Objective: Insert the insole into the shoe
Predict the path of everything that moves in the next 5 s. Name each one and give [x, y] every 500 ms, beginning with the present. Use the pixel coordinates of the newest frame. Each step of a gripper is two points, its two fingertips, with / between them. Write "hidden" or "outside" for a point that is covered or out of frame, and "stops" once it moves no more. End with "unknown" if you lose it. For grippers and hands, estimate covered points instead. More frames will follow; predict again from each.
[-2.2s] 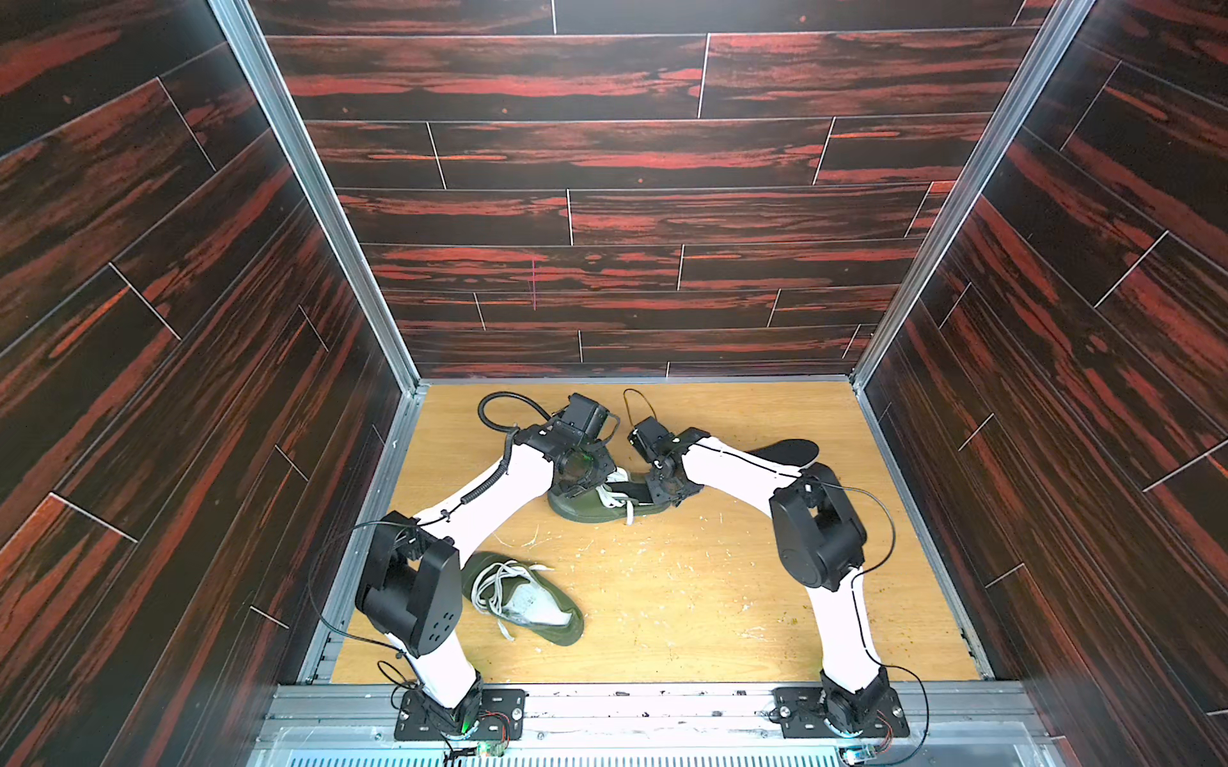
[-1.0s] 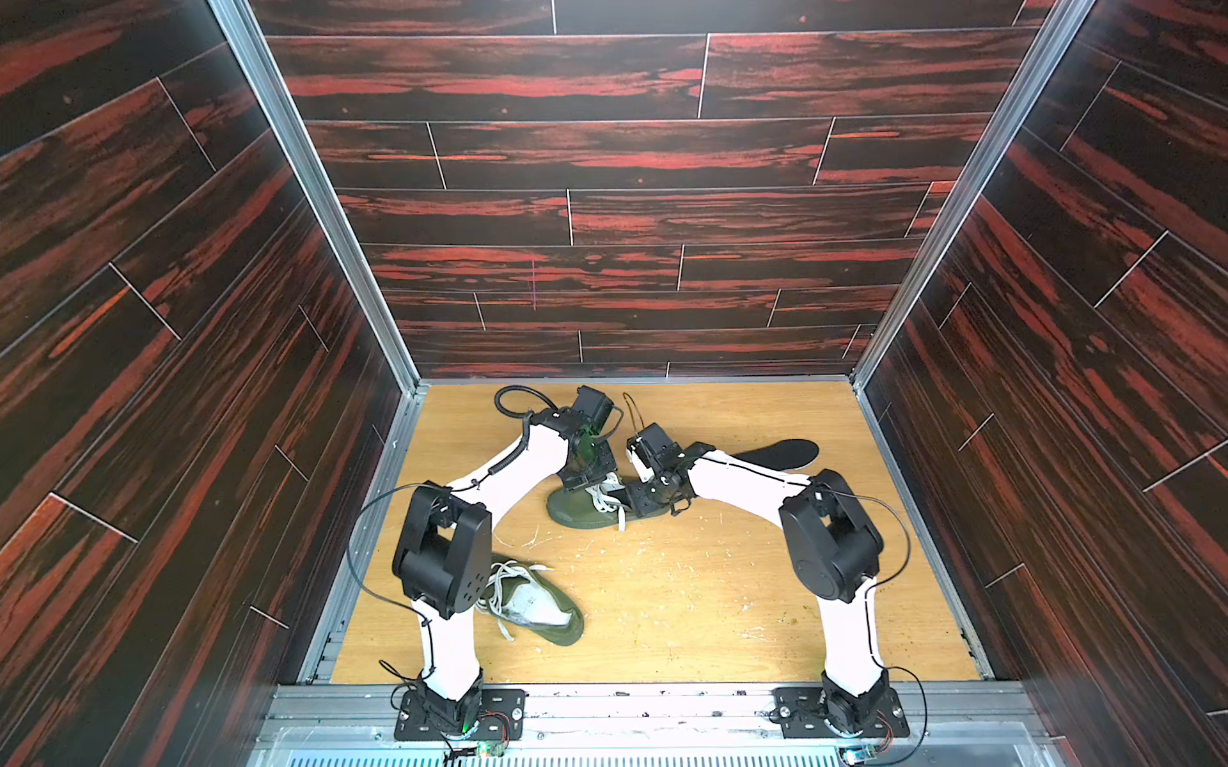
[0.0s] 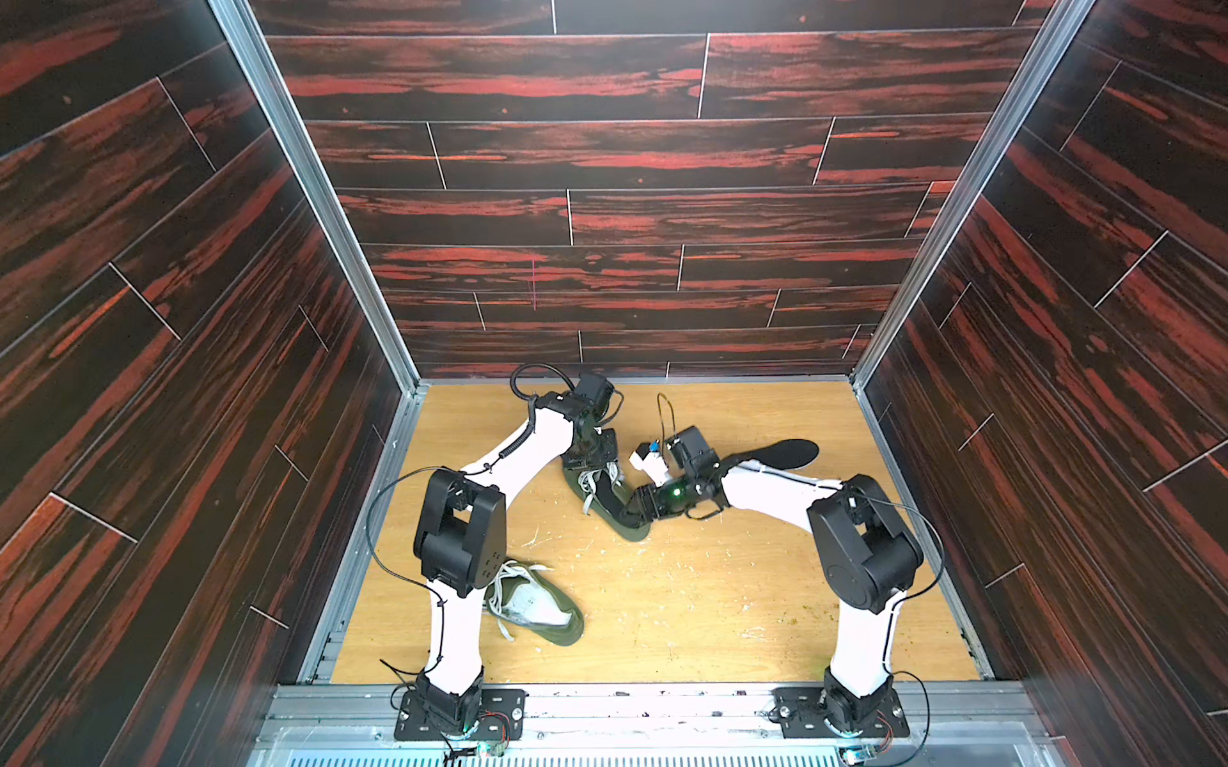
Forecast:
black insole: [608, 497] [616, 495] [624, 492] [629, 491] [633, 492] [631, 495] [621, 492] [603, 490] stops
robot's left gripper: [604, 465]/[604, 465] [610, 466]/[610, 466] [611, 466]/[611, 466] [612, 469]/[612, 469] [606, 472]/[606, 472] [602, 474]/[602, 474] [598, 472]/[598, 472] [595, 461]/[604, 459] [560, 465]/[583, 462] [575, 488]/[590, 483] [582, 490]/[592, 486]
robot's right gripper: [622, 516]/[639, 513] [621, 501]/[645, 492] [641, 498]/[664, 487] [657, 488]/[682, 482] [668, 490]/[689, 483] [674, 502]/[698, 493] [660, 508]/[684, 503] [618, 500]/[635, 506] [631, 479]/[650, 481] stops

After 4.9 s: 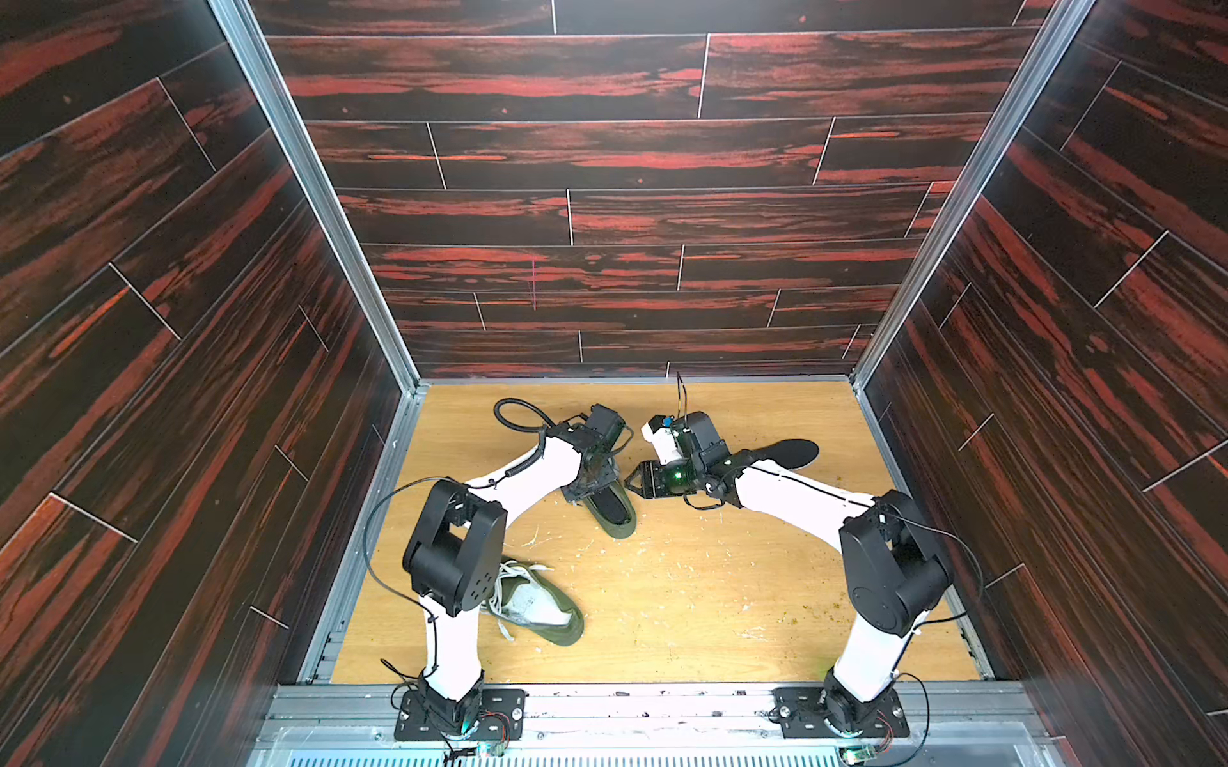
robot's left gripper: [582, 489]/[592, 484] [586, 493]/[586, 493] [594, 491]/[594, 491] [593, 481]/[593, 481] [596, 472]/[596, 472] [601, 466]/[601, 466] [599, 463]/[599, 463] [569, 488]/[569, 488] [574, 485]/[574, 485] [575, 474]/[575, 474] [562, 481]/[562, 481]
robot's right gripper: [625, 484]/[641, 483] [632, 488]/[647, 487] [629, 505]/[646, 503] [636, 512]/[654, 510] [638, 509]/[656, 508] [616, 493]/[636, 492] [611, 512]/[631, 509] [616, 499]/[635, 499] [595, 506]/[615, 504] [594, 508]/[614, 505] [602, 503]/[622, 502]

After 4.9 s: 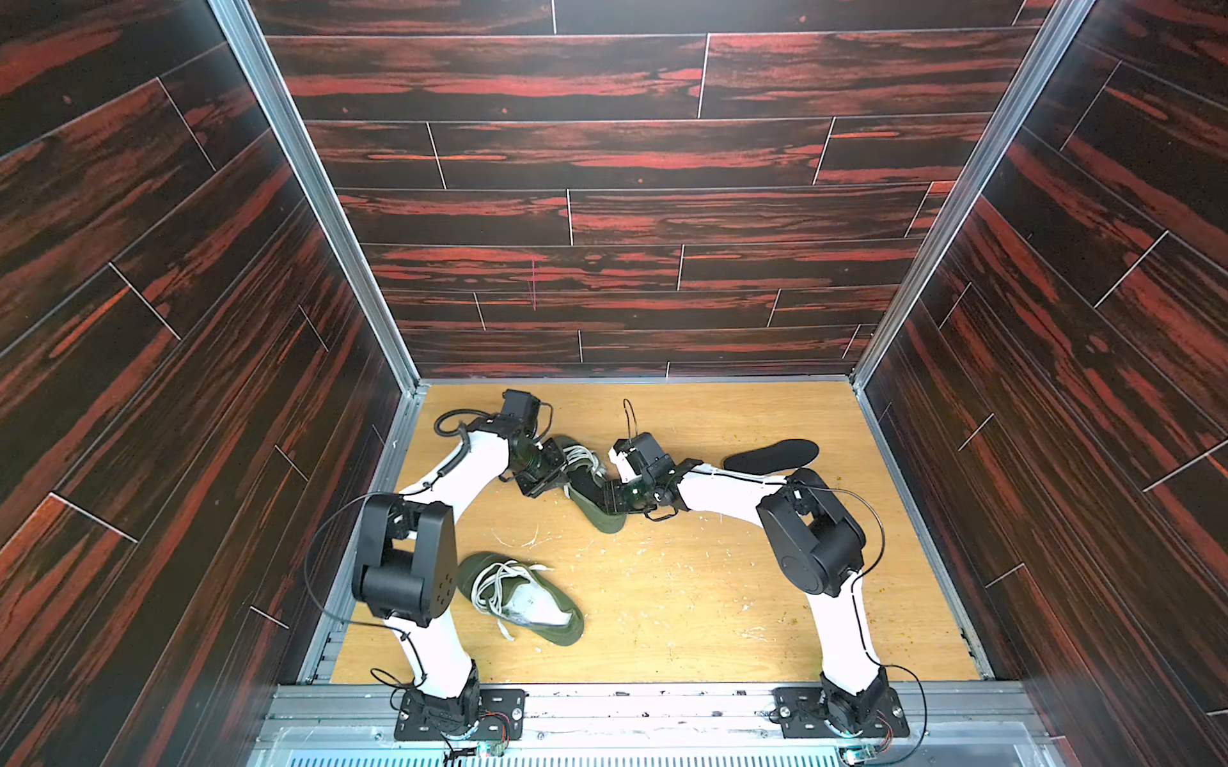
robot's left gripper: [565, 480]/[565, 480] [563, 480]/[563, 480] [572, 489]/[572, 489] [575, 495]/[575, 495] [576, 495]/[576, 495] [574, 496]/[574, 496] [566, 496]/[566, 496] [566, 478]/[580, 473] [546, 477]/[572, 467] [574, 506]/[597, 495] [571, 504]/[574, 502]
robot's right gripper: [599, 504]/[620, 503] [611, 498]/[632, 497] [627, 493]/[640, 491] [638, 468]/[649, 469] [607, 497]/[628, 491] [631, 496]/[646, 490] [637, 473]/[653, 468] [619, 489]/[637, 486] [637, 485]/[655, 484] [643, 482]/[660, 481] [648, 485]/[665, 485]

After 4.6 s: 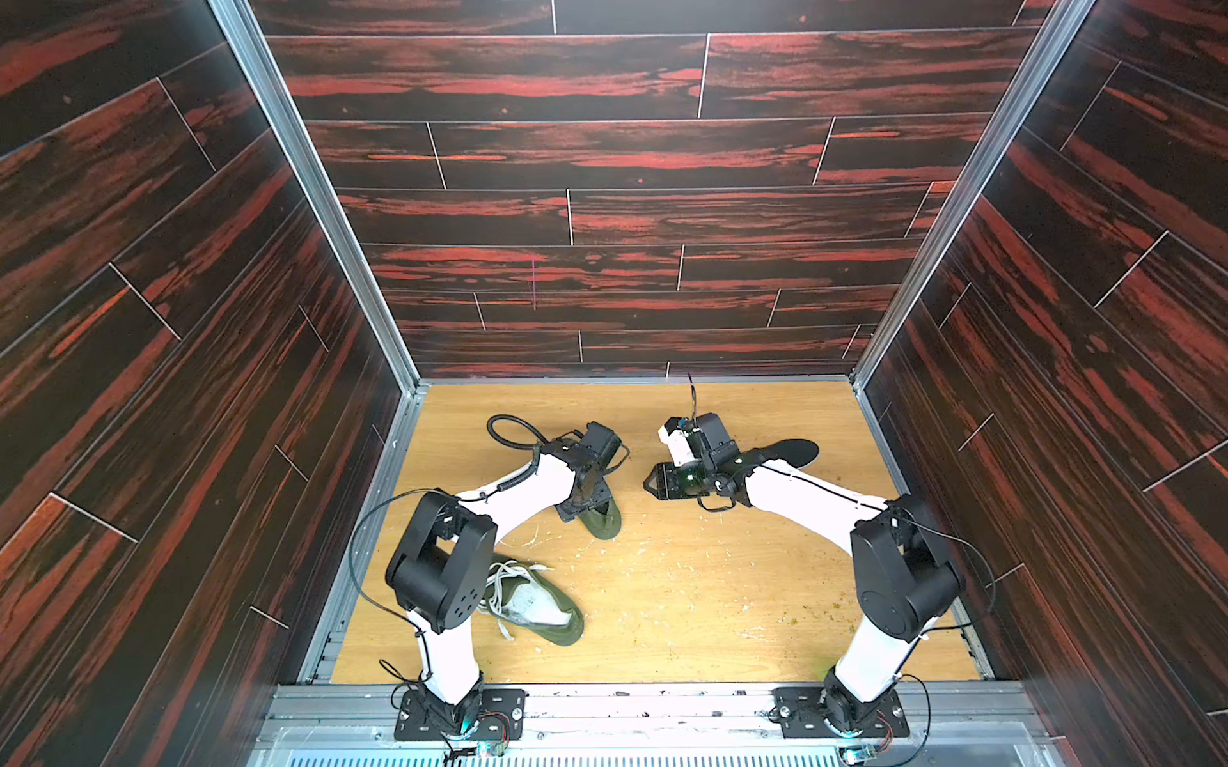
green shoe with white laces: [587, 491] [577, 470] [567, 450] [563, 443] stops
green shoe with white lining: [520, 596] [520, 596] [520, 596] [520, 596] [520, 596] [524, 593] [549, 576] [629, 526] [637, 520] stops
black insole: [589, 491] [578, 472] [567, 453] [563, 446] stops
robot's left gripper: [572, 508]/[593, 498] [566, 494]/[566, 494] [548, 460]/[548, 460] [535, 448]/[554, 441] [482, 442]/[505, 429] [469, 446]/[492, 431] [481, 445]/[503, 435] [575, 460]/[597, 460] [632, 488]/[655, 496] [635, 503]/[651, 511] [635, 506]/[635, 506]
robot's right gripper: [645, 485]/[662, 484] [647, 486]/[664, 485] [647, 487]/[663, 486] [627, 503]/[641, 499] [555, 580]/[568, 561] [540, 597]/[554, 574] [574, 563]/[574, 562] [658, 507]/[668, 500] [694, 491]/[715, 486] [714, 497]/[737, 498] [704, 498]/[726, 499]

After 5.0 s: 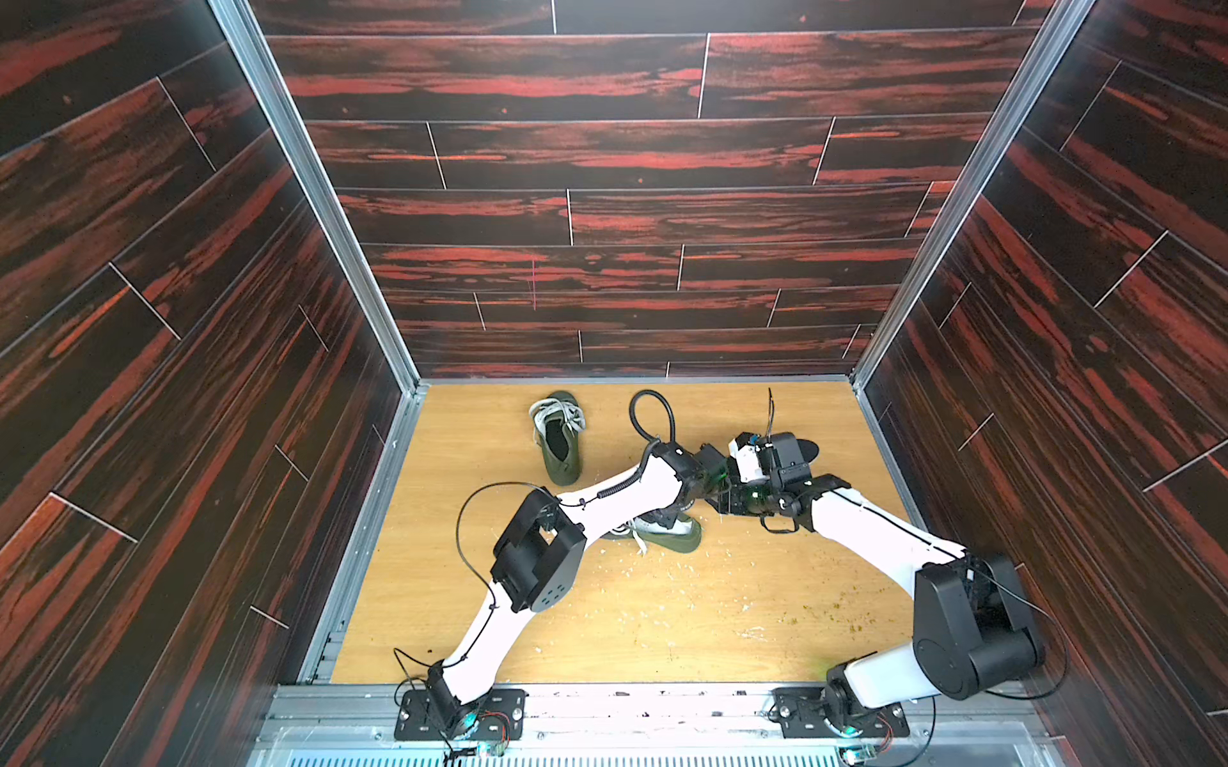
robot's left gripper: [635, 506]/[635, 506] [630, 491]/[630, 491] [634, 498]/[634, 498] [629, 488]/[629, 488] [624, 484]/[624, 484] [622, 486]/[622, 486] [616, 489]/[616, 489] [615, 495]/[615, 495] [615, 496]/[615, 496] [620, 494]/[620, 494] [619, 492]/[625, 491]
robot's right gripper: [706, 497]/[727, 499] [680, 510]/[707, 509] [659, 505]/[687, 497] [666, 506]/[672, 504] [650, 525]/[656, 527] [634, 512]/[660, 512] [679, 518]/[705, 515] [697, 515]/[711, 518] [698, 516]/[707, 521] [704, 502]/[715, 510] [719, 459]/[737, 463]

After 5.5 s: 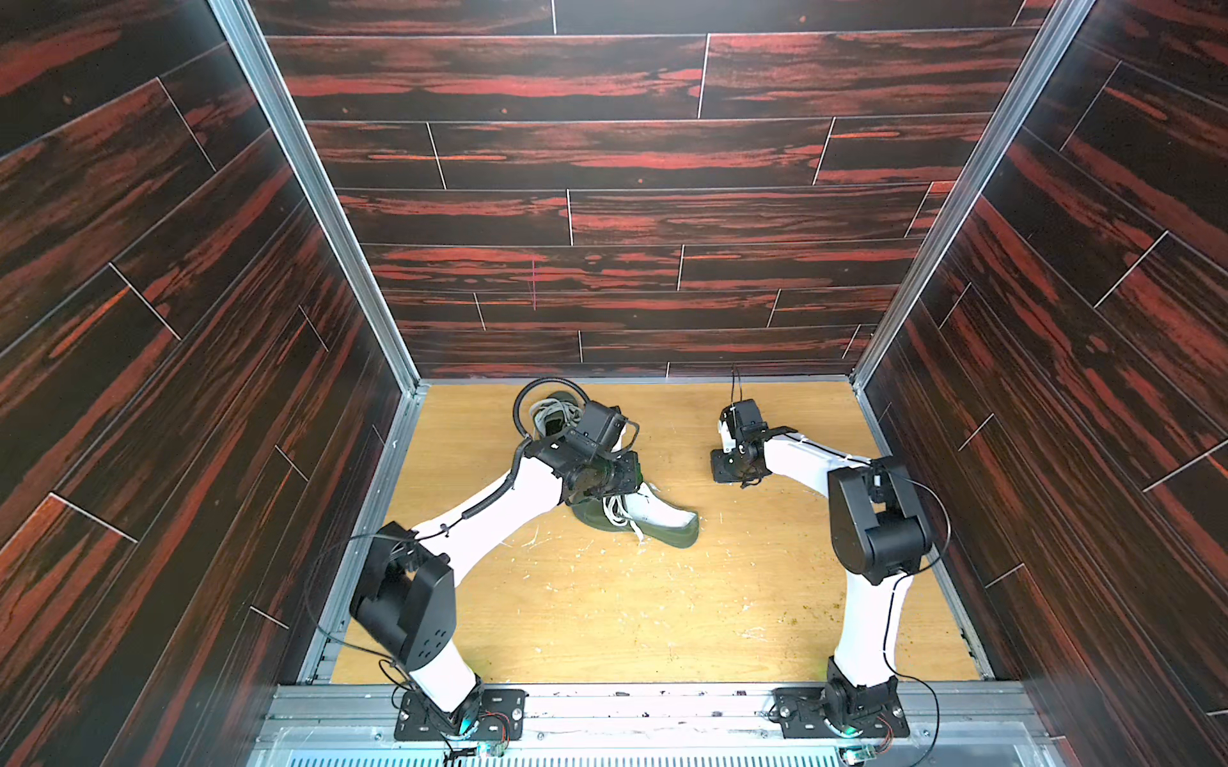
black insole: [758, 451] [755, 462] [726, 475] [693, 487] [661, 499] [656, 500] [656, 500] [656, 500] [659, 490] [660, 489] [660, 507]
robot's left gripper: [630, 481]/[641, 479] [618, 444]/[635, 442] [606, 461]/[631, 454] [614, 484]/[639, 475] [591, 466]/[619, 458] [594, 455]/[622, 452] [606, 455]/[634, 455] [604, 454]/[632, 454] [598, 446]/[626, 450] [607, 441]/[635, 455] [616, 466]/[632, 476]
robot's right gripper: [717, 472]/[729, 472] [717, 474]/[718, 474] [647, 507]/[647, 506] [639, 540]/[639, 540] [663, 554]/[682, 535] [711, 480]/[728, 488] [685, 483]/[696, 494] [673, 481]/[679, 491] [675, 465]/[675, 465] [657, 458]/[658, 458] [655, 472]/[655, 471]

